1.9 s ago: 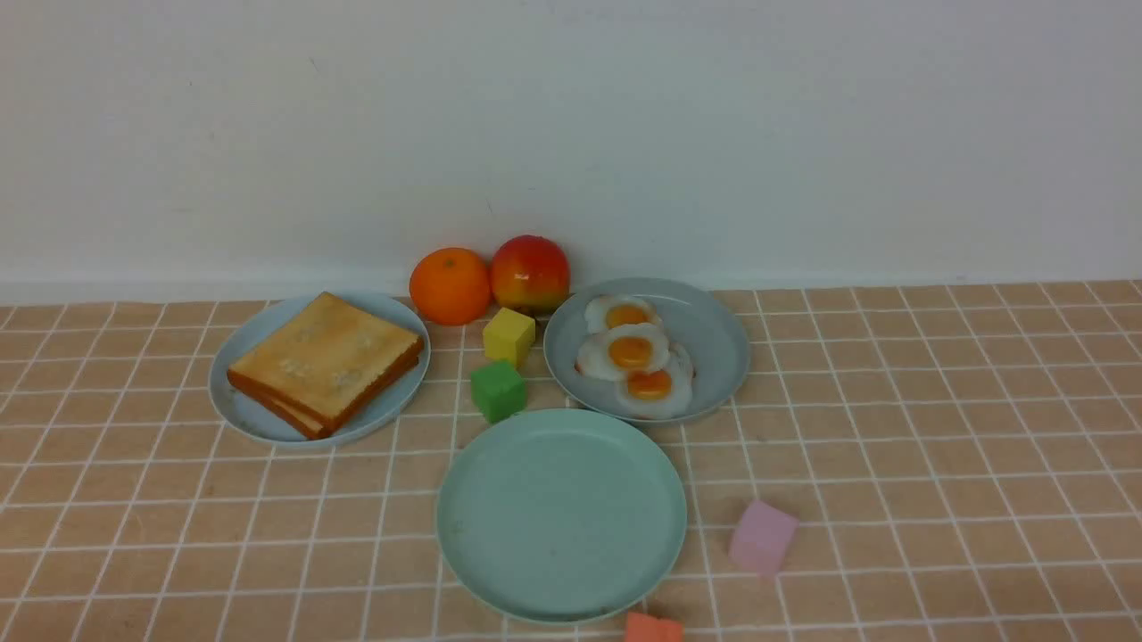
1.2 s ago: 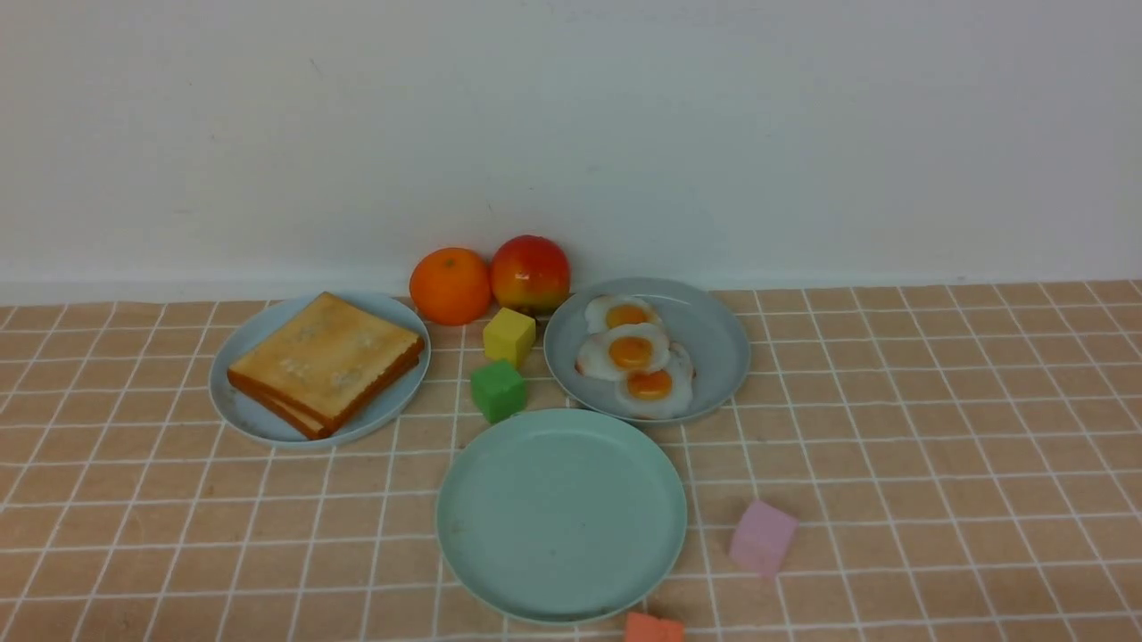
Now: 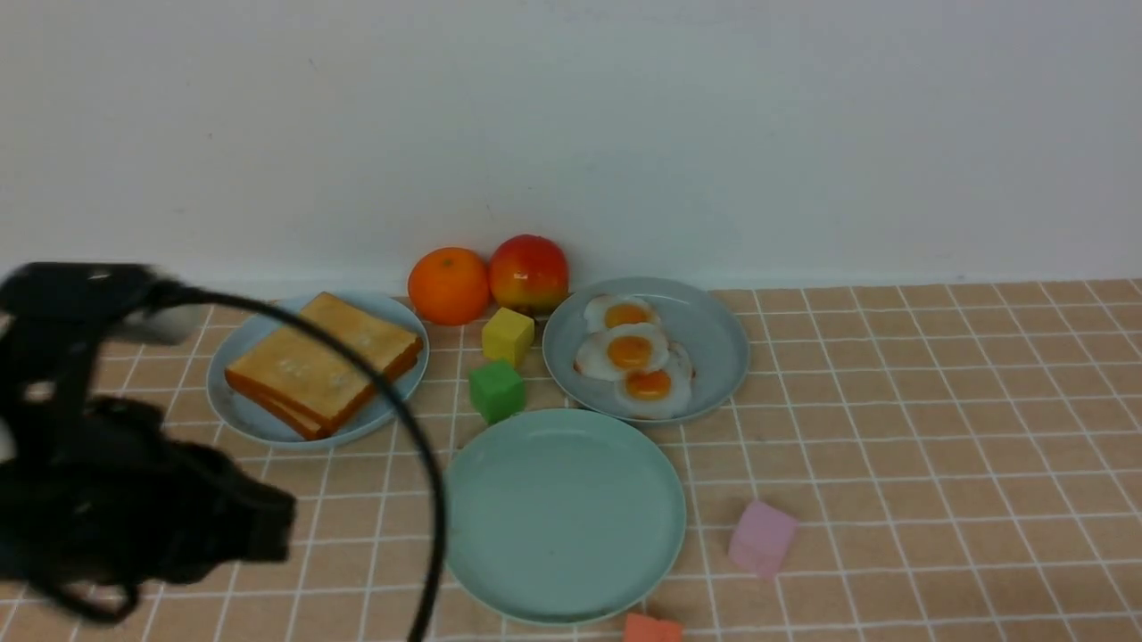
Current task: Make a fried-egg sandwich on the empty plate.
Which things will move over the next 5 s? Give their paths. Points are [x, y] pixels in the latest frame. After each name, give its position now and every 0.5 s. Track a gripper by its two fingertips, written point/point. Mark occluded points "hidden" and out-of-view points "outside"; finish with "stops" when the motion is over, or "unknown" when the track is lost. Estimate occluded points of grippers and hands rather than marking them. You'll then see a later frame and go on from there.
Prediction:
toast slice: [325, 357] [325, 357] [325, 357] [325, 357] [327, 313] [451, 375] [569, 487] [563, 515] stops
robot's left gripper: [275, 516]/[275, 516] [346, 424]/[346, 424] [334, 348]/[355, 355] [342, 365]/[383, 400] [346, 348]/[363, 362] [521, 377]/[537, 399] [583, 519]/[593, 542] [557, 509]/[589, 576] [540, 394]/[547, 400] [304, 411]/[304, 411] [292, 438]/[292, 438]
robot's right gripper: outside outside outside outside outside outside outside outside [1070, 478]/[1103, 468] [776, 370]/[796, 371] [664, 332]/[698, 335]

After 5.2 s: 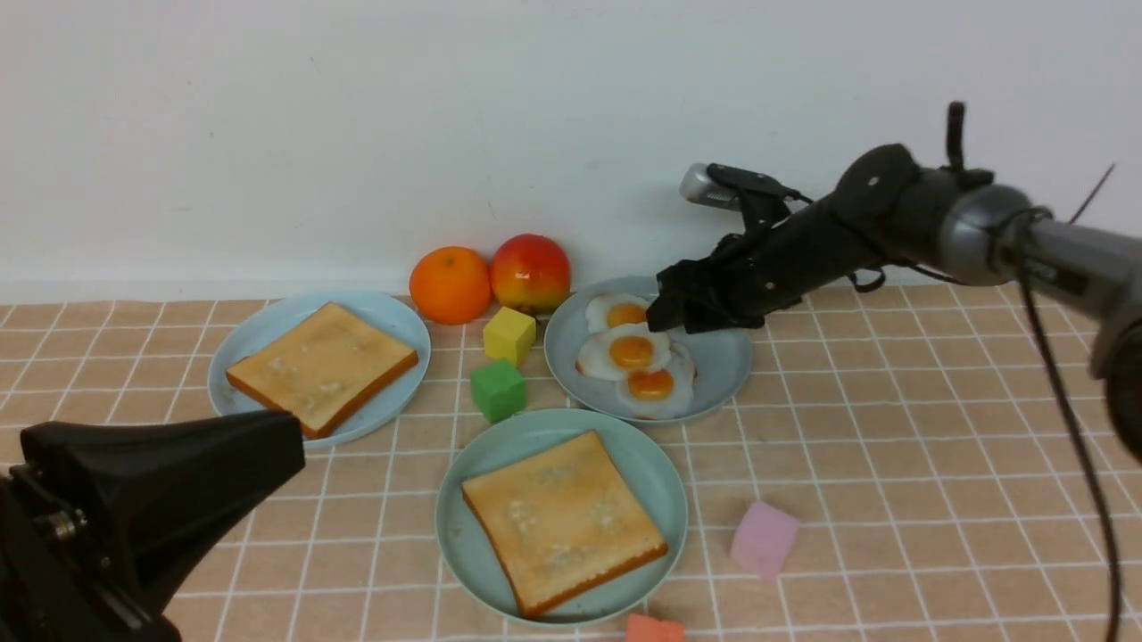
toast slice: [562, 521] [561, 522] [561, 524] [560, 525] [559, 526] [559, 527] [557, 532] [555, 537] [552, 539] [546, 546] [546, 546]
fried egg: [623, 351] [621, 352] [620, 353] [616, 355] [612, 358] [607, 361] [603, 364] [601, 367] [597, 369] [591, 374] [612, 369]
fried egg: [653, 382] [649, 384] [644, 386] [641, 387] [639, 388] [636, 389] [634, 391] [631, 394] stops
grey plate: [646, 350] [645, 350] [644, 351] [644, 352] [643, 353] [643, 354] [642, 357] [640, 360] [636, 361] [630, 366] [628, 367]
mint green plate: [562, 515] [561, 517] [559, 518] [558, 520] [558, 521] [557, 522] [554, 526] [551, 530] [548, 533] [542, 540] [542, 540]
robot's right gripper: [650, 319]/[685, 322] [632, 319]/[666, 321] [639, 326]/[656, 327] [645, 326]/[646, 326] [658, 323]/[663, 323] [633, 337]/[666, 343] [625, 330]/[655, 337] [620, 335]/[650, 341] [619, 343]/[645, 349] [619, 345]/[624, 346] [642, 330]/[647, 331]

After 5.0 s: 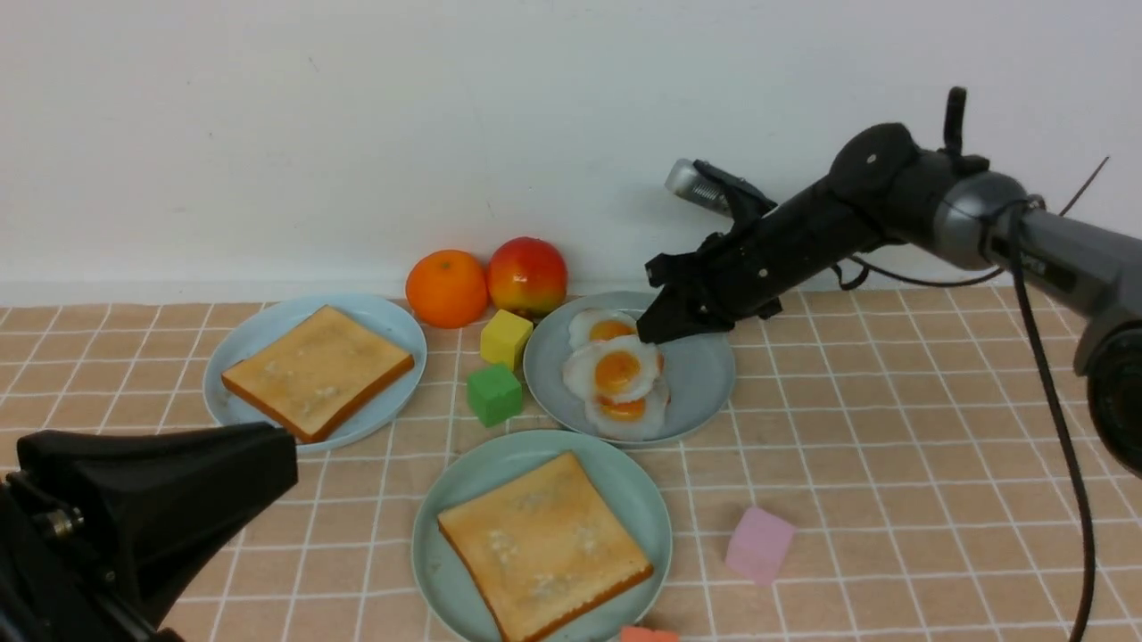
toast slice: [318, 373] [318, 373] [318, 373] [318, 373] [318, 373] [318, 373] [318, 373] [318, 367] [344, 384] [478, 466] [535, 505]
fried egg: [612, 369] [602, 395] [560, 479] [534, 521] [537, 531] [539, 540] [539, 540] [539, 540] [539, 540] [539, 540] hidden
robot's left gripper: [278, 447]/[290, 454] [272, 440]/[286, 449] [261, 456]/[276, 466] [260, 456]/[276, 466] [321, 517]/[325, 518] [344, 402]/[344, 402] [320, 385]/[339, 395] [344, 378]/[379, 403] [350, 380]/[353, 381] [481, 449]/[483, 452] [560, 540]/[561, 543]
robot's right gripper: [642, 330]/[647, 331] [652, 311]/[656, 312] [569, 461]/[574, 461] [565, 479]/[577, 480] [705, 404]/[729, 397] [1025, 435]/[1027, 434] [1111, 517]/[1114, 516] [1099, 531]/[1103, 529] [1090, 542]/[1096, 540] [1102, 547]/[1109, 544] outside

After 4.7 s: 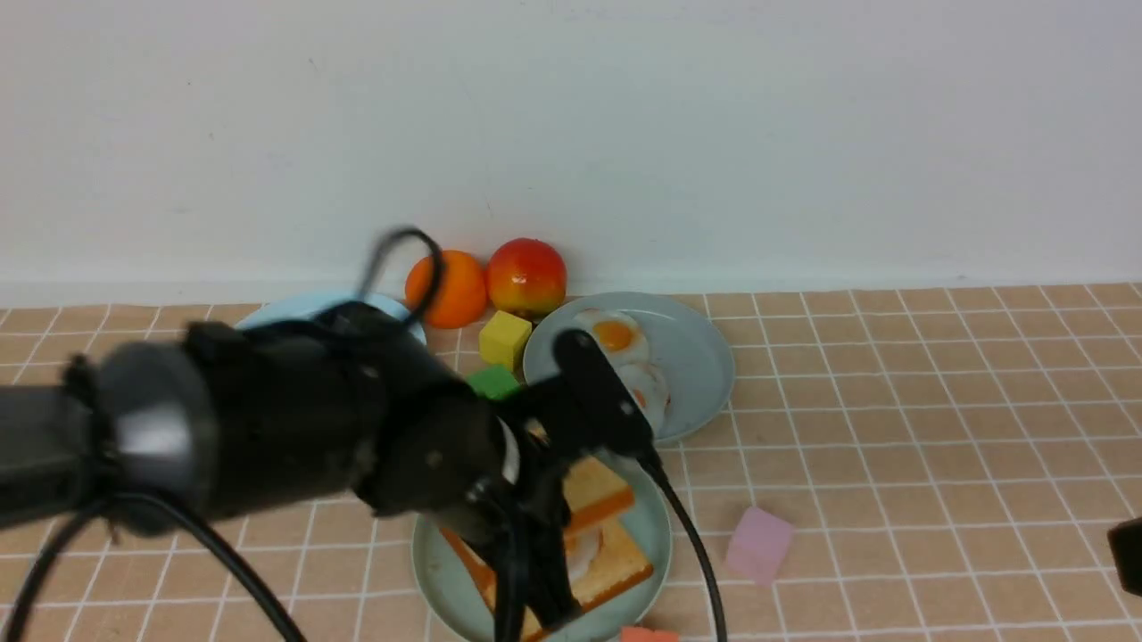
robot's left gripper: [545, 525]/[546, 528] [567, 547]/[568, 550] [563, 539]/[583, 574] [570, 455]/[600, 489] [342, 527]/[342, 527] [257, 621]/[257, 621] stops
robot's right gripper: [1115, 554]/[1122, 550] outside outside outside outside outside outside outside outside outside outside

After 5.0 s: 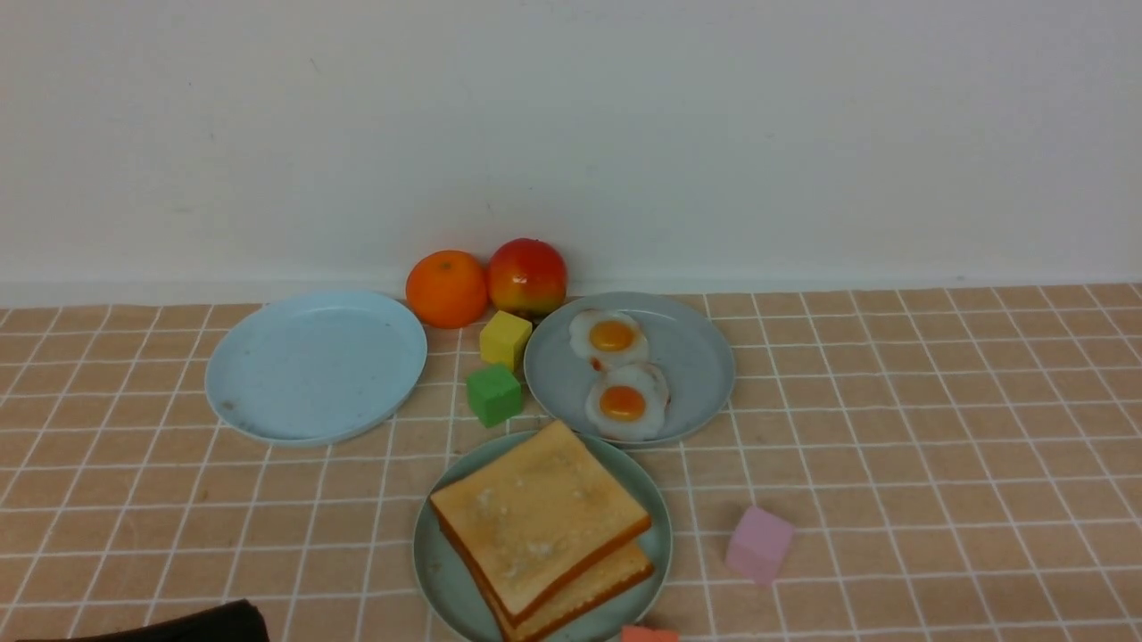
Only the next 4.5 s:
robot's left gripper: [259, 627]/[260, 629] [248, 606]/[250, 608] [24, 638]/[24, 638] outside stops

